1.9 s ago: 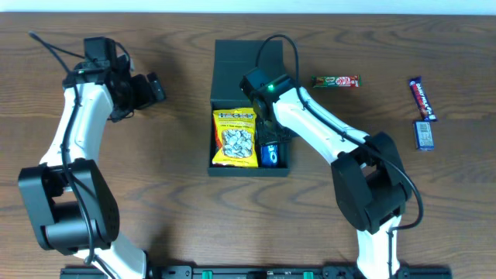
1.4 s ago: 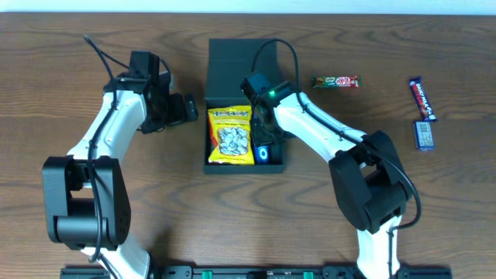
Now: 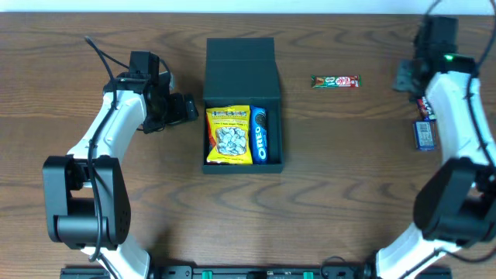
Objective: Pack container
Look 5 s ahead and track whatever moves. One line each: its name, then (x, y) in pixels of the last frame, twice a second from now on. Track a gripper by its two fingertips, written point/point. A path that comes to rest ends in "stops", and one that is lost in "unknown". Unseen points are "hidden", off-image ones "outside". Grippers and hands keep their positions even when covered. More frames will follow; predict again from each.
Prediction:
dark blue chocolate bar: (422, 99) (422, 99) (422, 99) (421, 99) (416, 85) (377, 66) (301, 83) (270, 114) (272, 133) (277, 134) (279, 135)
robot's left gripper: (167, 123)/(199, 114) (170, 124)/(201, 115) (170, 124)/(201, 114) (170, 126)/(200, 115) (170, 126)/(200, 115) (170, 123)/(200, 112) (162, 119)/(193, 109) (149, 118)/(179, 106) stops
robot's right gripper: (404, 80)/(426, 83) (419, 90)/(444, 94) (411, 95)/(433, 98) (411, 100)/(424, 102) (414, 92)/(423, 93) (376, 58)/(384, 58) (292, 82)/(300, 81) (264, 118)/(273, 118) (267, 131)/(280, 132) (270, 126)/(291, 126) (310, 56)/(347, 48)

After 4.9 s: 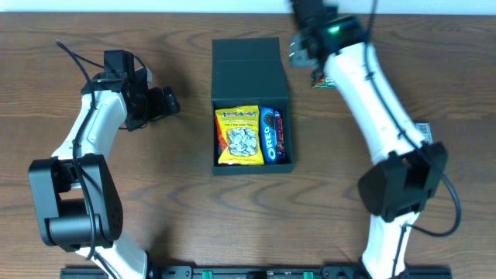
green and red KitKat bar: (336, 81) (336, 81) (336, 81) (336, 81) (335, 82) (334, 82) (326, 75) (311, 64) (283, 75) (271, 106) (280, 120)
robot's left gripper: (149, 118)/(179, 106) (149, 121)/(179, 109) (149, 123)/(180, 111) (149, 124)/(180, 112) (149, 124)/(180, 112) (149, 126)/(180, 113) (149, 126)/(180, 113) (149, 128)/(180, 117) (152, 126)/(183, 117) (152, 125)/(183, 118) (154, 119)/(185, 113)
robot's right gripper: (303, 53)/(335, 55) (333, 70)/(360, 51) (333, 85)/(350, 58) (331, 93)/(346, 68) (330, 94)/(344, 72) (329, 89)/(338, 77) (327, 83)/(331, 80) (311, 58)/(316, 54) (274, 74)/(280, 73) (269, 105)/(275, 105) (281, 113)/(287, 112)

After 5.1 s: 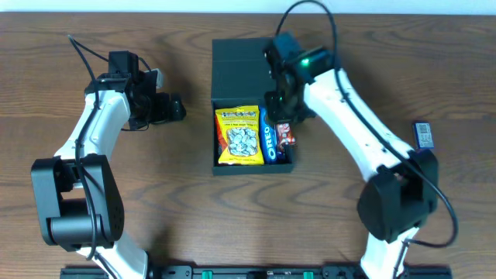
green and red KitKat bar: (282, 122) (280, 127) (280, 132) (282, 136) stops
robot's right gripper: (279, 119)/(285, 119) (274, 118)/(280, 118) (278, 130)/(283, 131) (274, 131)/(289, 132) (335, 70)/(358, 70) (421, 108)/(447, 110) (418, 129)/(451, 131) (409, 139)/(438, 142) (410, 136)/(434, 139) (410, 134)/(425, 136) (411, 132)/(422, 135)

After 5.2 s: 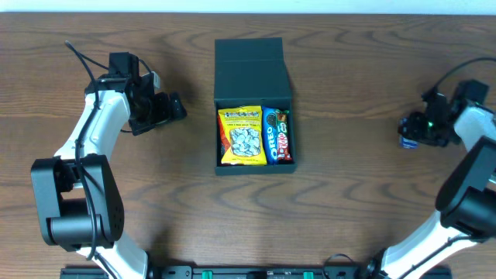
dark green box with hinged lid: (253, 108) (253, 108) (253, 108) (253, 108) (253, 108) (253, 108) (253, 108) (253, 108) (253, 108) (253, 103) (255, 93)
small blue packet with barcode: (408, 133) (344, 111) (288, 107) (273, 122) (271, 127) (269, 133) stops
robot's left gripper: (156, 124)/(186, 113) (156, 124)/(186, 113) (156, 117)/(186, 107) (156, 116)/(186, 106) (156, 116)/(186, 106) (164, 102)/(192, 94) (189, 74)/(189, 74) (205, 82)/(205, 81) (219, 87)/(220, 86) (221, 75)/(221, 74) (224, 67)/(225, 66)
robot's right gripper: (402, 130)/(413, 133) (337, 77)/(349, 78) (273, 108)/(287, 108) (270, 125)/(283, 125) (262, 129)/(284, 130) (260, 104)/(288, 105) (319, 69)/(319, 69) (306, 89)/(306, 89) (288, 90)/(288, 90) (279, 82)/(279, 82) (280, 79)/(280, 79)

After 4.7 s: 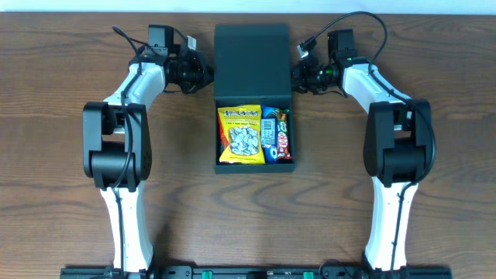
dark green box with hinged lid: (253, 100) (256, 86) (256, 86) (257, 89) (257, 95) (256, 110) (255, 123) (255, 134) stops
robot's left gripper: (222, 74)/(222, 74) (225, 63)/(226, 63) (221, 53)/(222, 53) (218, 57)/(218, 57) (213, 67)/(214, 67) (211, 69)/(212, 69) (210, 70)/(211, 70) (230, 96)/(231, 96) (239, 122)/(240, 122) (235, 143)/(236, 143) (228, 192)/(229, 192)
robot's right gripper: (277, 82)/(277, 82) (283, 73)/(283, 73) (288, 62)/(288, 62) (303, 56)/(303, 56) (308, 70)/(308, 70) (312, 63)/(312, 63) (311, 56)/(311, 56) (324, 75)/(324, 75) (299, 130)/(299, 130) (306, 187)/(306, 187) (326, 201)/(332, 197)

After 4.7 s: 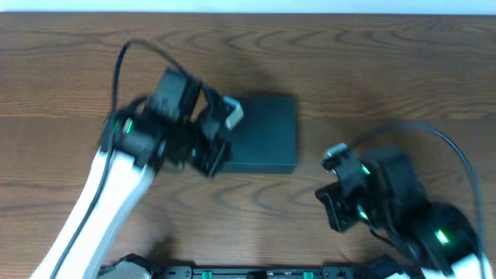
robot's left gripper: (236, 158)/(237, 159) (210, 193)/(232, 206) (199, 196)/(236, 214) (143, 178)/(188, 185) (123, 188)/(163, 183) (127, 185)/(166, 181) stops
robot's right gripper: (317, 195)/(317, 195) (314, 208)/(350, 185) (316, 206)/(353, 183) (316, 206)/(353, 183) (316, 206)/(354, 183) (316, 206)/(354, 184) (316, 206)/(354, 184) (316, 206)/(354, 184) (331, 194)/(374, 175) (324, 208)/(361, 192) (320, 209)/(355, 194)

